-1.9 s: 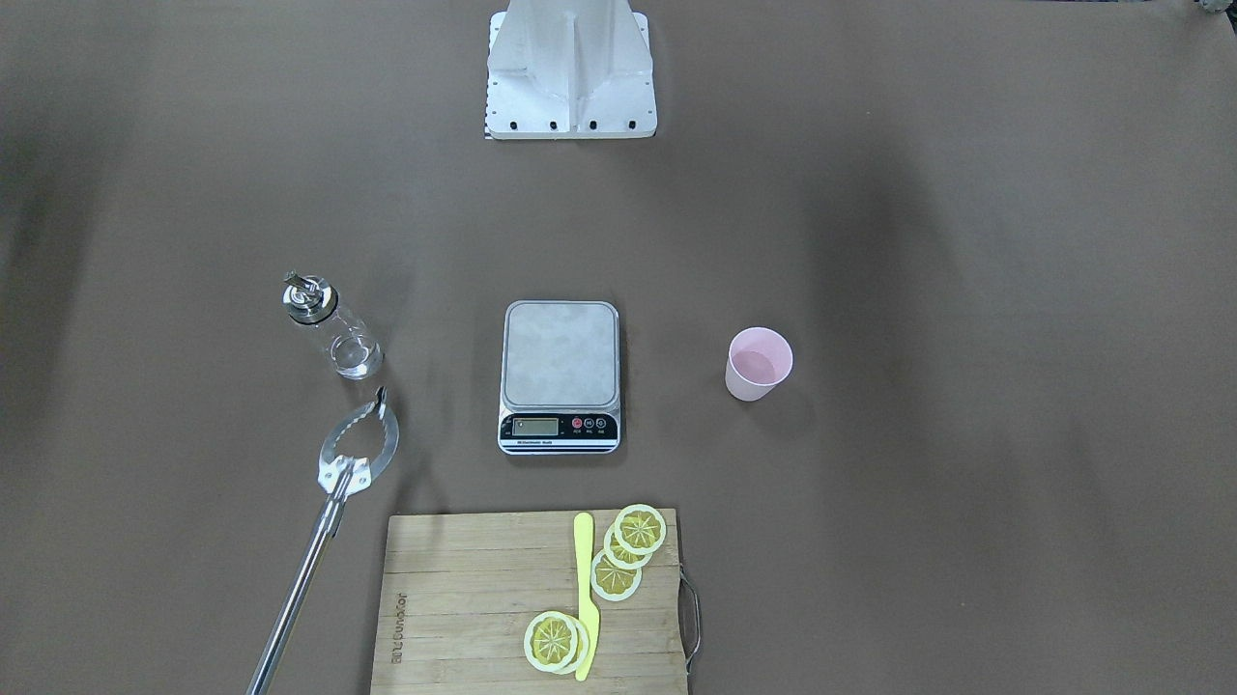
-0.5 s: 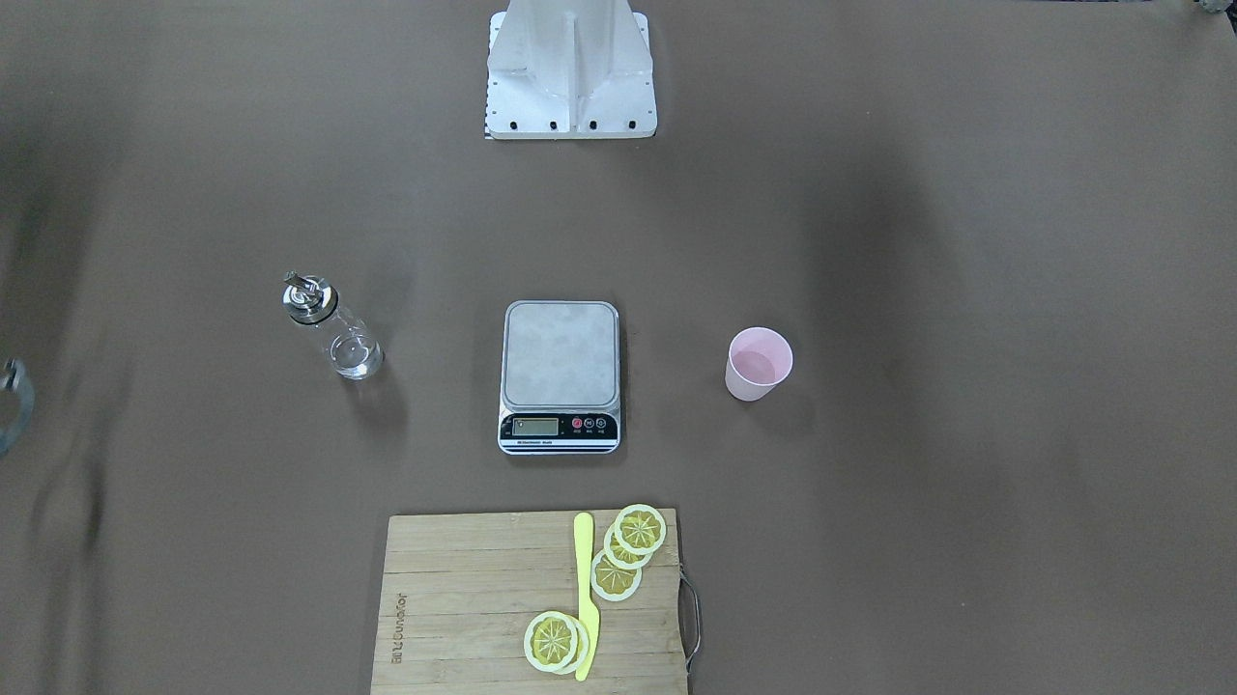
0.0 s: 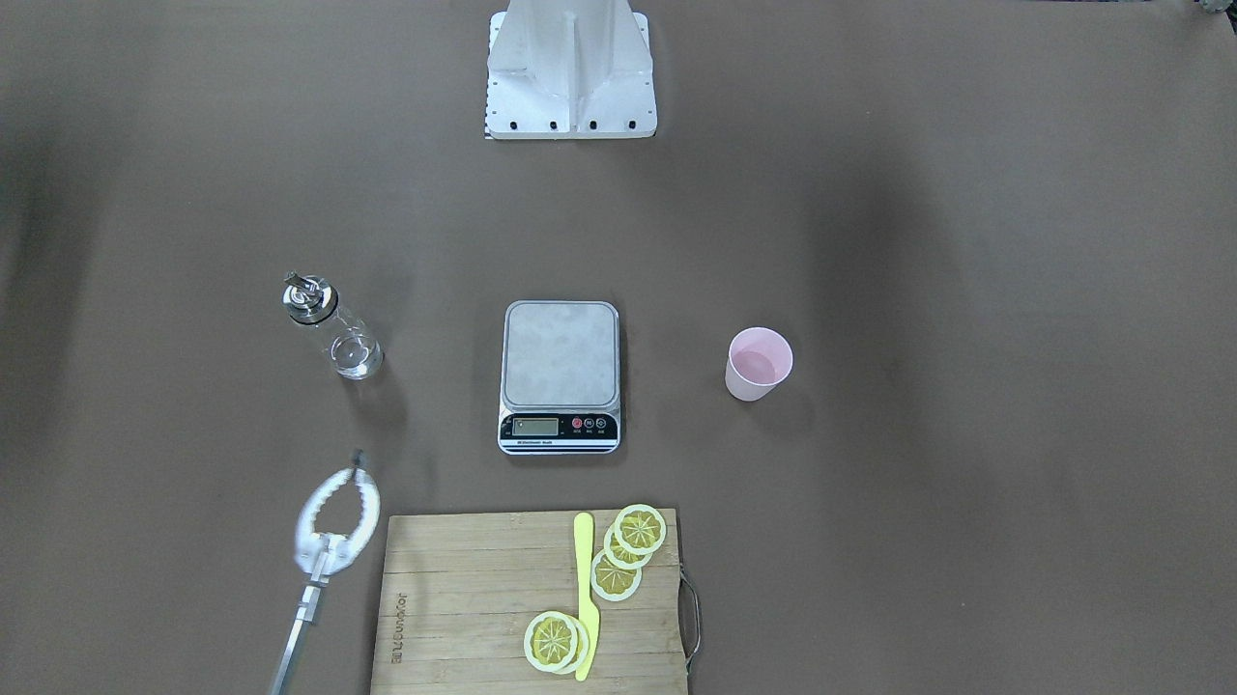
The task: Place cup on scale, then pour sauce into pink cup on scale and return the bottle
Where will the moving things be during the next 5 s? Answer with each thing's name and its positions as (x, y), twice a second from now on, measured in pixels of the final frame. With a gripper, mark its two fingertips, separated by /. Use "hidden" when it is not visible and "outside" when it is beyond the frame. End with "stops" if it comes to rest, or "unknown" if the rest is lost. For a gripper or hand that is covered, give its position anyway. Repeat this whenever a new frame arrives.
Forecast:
pink plastic cup: (758, 363) (758, 363) (758, 363) (758, 363) (758, 363) (758, 363) (758, 363) (758, 363) (758, 363) (741, 360) (680, 350)
robot's left gripper: outside/(1235, 262) outside/(1210, 259) outside/(1200, 259) (1125, 310)/(1058, 292) (901, 330)/(837, 316) (832, 341)/(778, 329) (825, 352)/(778, 343) (814, 358)/(772, 349) (801, 365)/(774, 359) (784, 362)/(782, 362) (742, 360)/(740, 360)

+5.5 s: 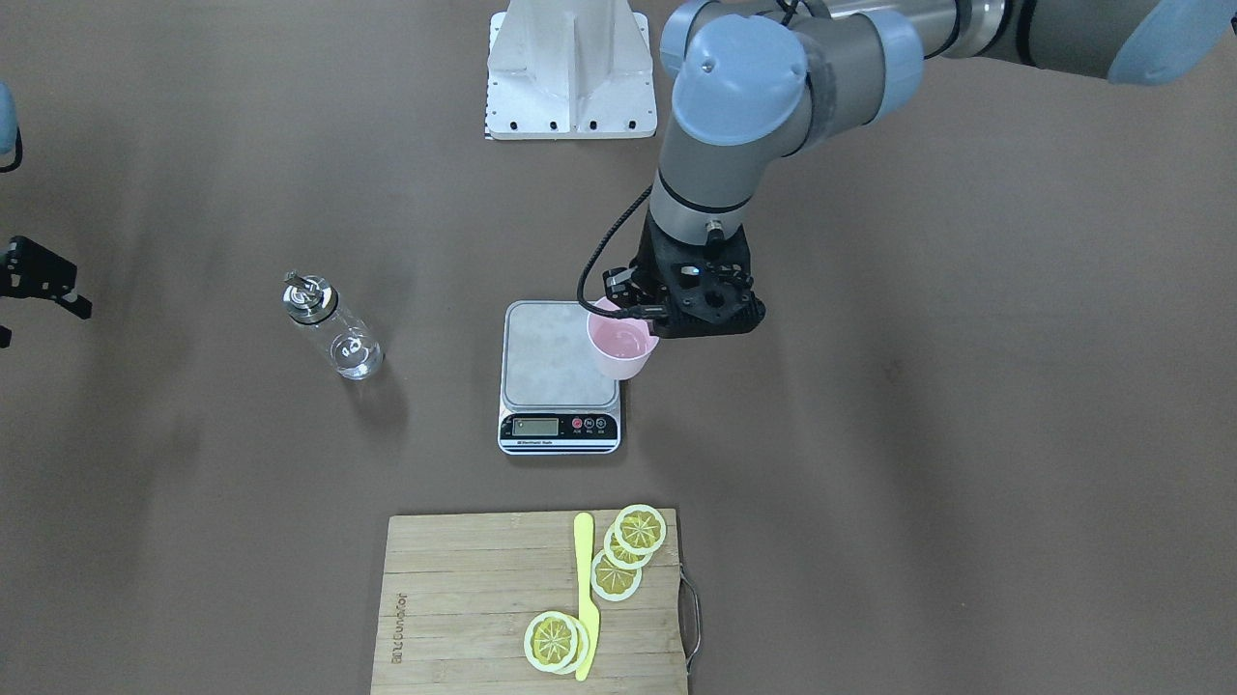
pink plastic cup: (622, 340) (591, 346) (562, 351) (559, 345) stops
robot's left gripper: (656, 327)/(655, 327) (602, 327)/(601, 328) (597, 339)/(596, 339) (592, 332)/(590, 332) (596, 330)/(587, 330) (647, 298)/(581, 293) (727, 271)/(649, 262) (763, 282)/(683, 276) (879, 302)/(799, 296) (1044, 306)/(963, 306) (1128, 287)/(1050, 294)
robot's right gripper: (87, 312)/(12, 338) (178, 304)/(108, 329) (199, 302)/(129, 328) (204, 301)/(134, 327) (208, 301)/(138, 327) (222, 302)/(153, 330) (282, 291)/(216, 327) (267, 266)/(207, 312) (249, 287)/(198, 339) (261, 310)/(213, 368) (288, 307)/(245, 367)

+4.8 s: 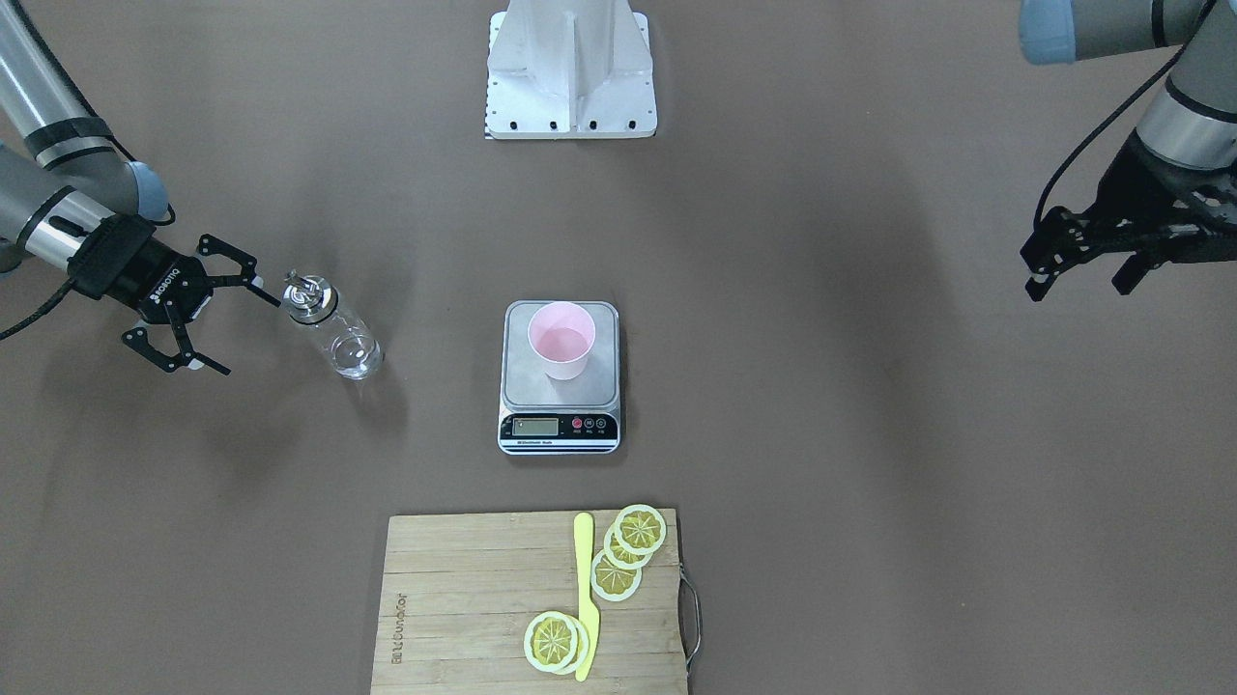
clear glass bottle with metal spout: (332, 328) (332, 328) (332, 328) (336, 325) (340, 321) (348, 318) (363, 316) (366, 323) (354, 341) (362, 354) (384, 358)
robot's left gripper: (1107, 293)/(1026, 297) (1136, 283)/(1058, 292) (1140, 281)/(1061, 289) (1146, 278)/(1066, 288) (1146, 278)/(1067, 288) (1147, 277)/(1068, 286) stops
robot's right gripper: (278, 310)/(232, 371) (317, 298)/(279, 359) (349, 294)/(314, 354) (353, 304)/(315, 361) (367, 307)/(326, 362) (378, 309)/(346, 354) (395, 314)/(369, 353) (397, 316)/(371, 355) (383, 327)/(356, 367) (387, 357)/(357, 400) (397, 361)/(367, 404)

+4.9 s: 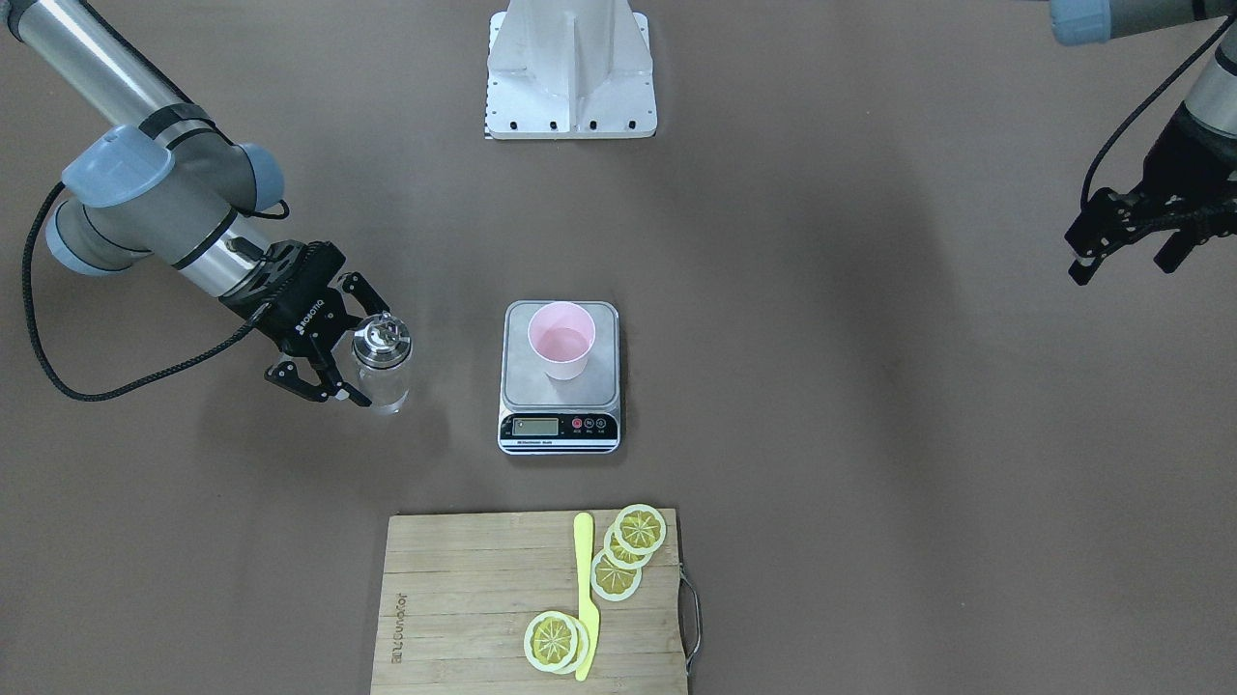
clear glass bottle with metal spout: (383, 361) (389, 344) (395, 328) (406, 321) (416, 315) (425, 315) (428, 328) (424, 331) (416, 328) (408, 326) (406, 322)
robot's left gripper: (1152, 271)/(1072, 281) (1168, 274)/(1088, 285) (1188, 276)/(1106, 284) (1214, 283)/(1129, 287) outside/(1188, 281) outside/(1208, 269) stops
robot's right gripper: (399, 360)/(370, 403) (395, 341)/(367, 383) (392, 325)/(365, 364) (390, 299)/(365, 336) (403, 299)/(378, 335) (410, 310)/(385, 345) (412, 320)/(389, 355) (397, 326)/(375, 360) (387, 321)/(367, 354) (376, 314)/(359, 347) (369, 311)/(354, 343)

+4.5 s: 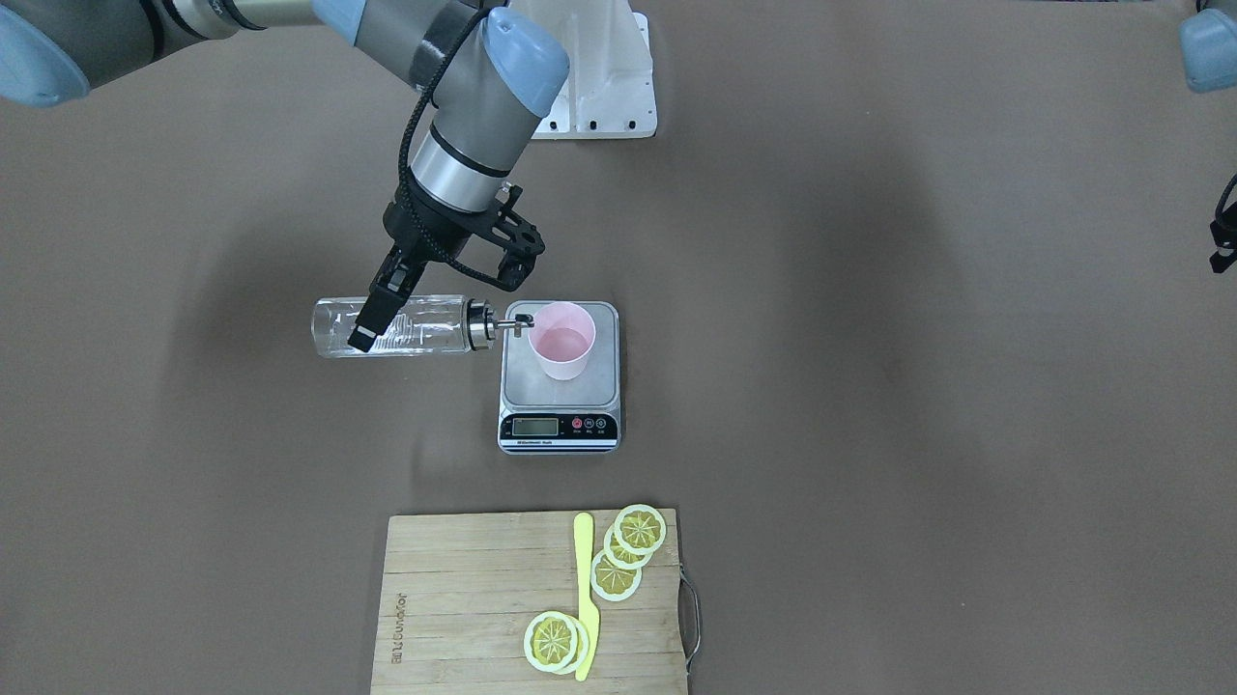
clear glass bottle with metal spout: (408, 326) (406, 322) (405, 318) (404, 315) (405, 315) (405, 314) (404, 311) (409, 314) (415, 319) (414, 326) (360, 329)
robot's right gripper: (376, 314)/(359, 347) (369, 311)/(354, 343) (368, 304)/(354, 335) (368, 303)/(357, 334) (368, 303)/(360, 334) (362, 302)/(358, 334) (358, 300)/(355, 332) (359, 301)/(357, 332) (375, 312)/(371, 342) (381, 323)/(367, 353) (354, 326)/(326, 361)

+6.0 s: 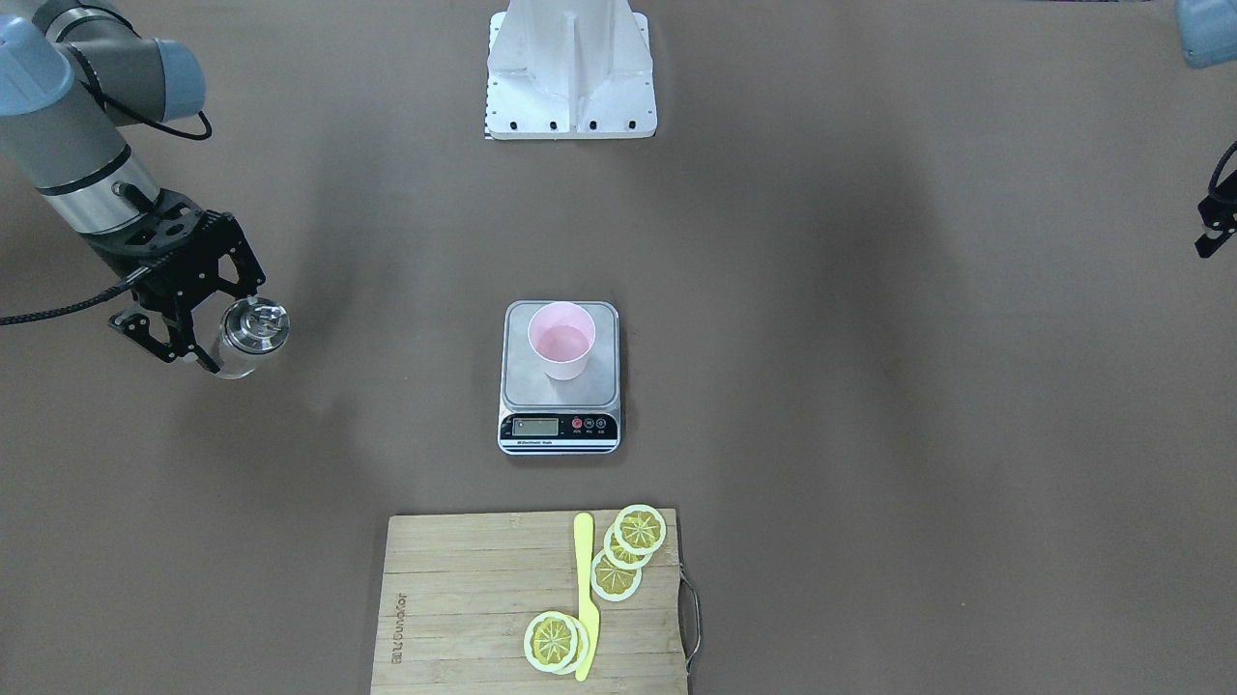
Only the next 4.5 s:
clear glass bottle with metal spout: (249, 336) (167, 356) (84, 377) (59, 380) (81, 367) (104, 355) (117, 347) (121, 342) (121, 334) (120, 324)
robot's right gripper: (260, 329)/(218, 367) (209, 361)/(163, 399) (99, 379)/(50, 416) (84, 371)/(36, 410) (134, 355)/(93, 395) (152, 346)/(114, 386) (158, 340)/(122, 380) (163, 334)/(128, 374) (156, 317)/(115, 365) (147, 298)/(98, 356)

